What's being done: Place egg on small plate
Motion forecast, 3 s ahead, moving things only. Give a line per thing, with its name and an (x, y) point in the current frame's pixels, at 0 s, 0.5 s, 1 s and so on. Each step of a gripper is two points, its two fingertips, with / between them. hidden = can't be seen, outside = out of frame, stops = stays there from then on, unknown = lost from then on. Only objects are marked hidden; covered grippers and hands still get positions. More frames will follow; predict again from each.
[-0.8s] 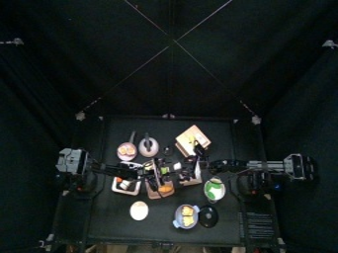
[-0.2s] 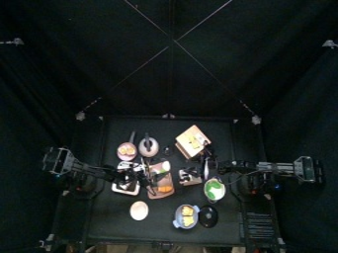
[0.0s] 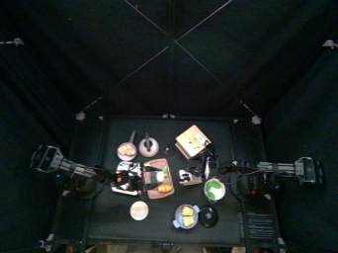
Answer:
white egg: (160, 176) (146, 194) (139, 201) (140, 203) (140, 206) (140, 208) (140, 209)
left gripper: (161, 171)/(161, 183) (148, 189)/(145, 200) (142, 196)/(140, 207) (142, 199)/(140, 209) (143, 202)/(139, 212) (143, 204)/(139, 214) (143, 205)/(139, 215)

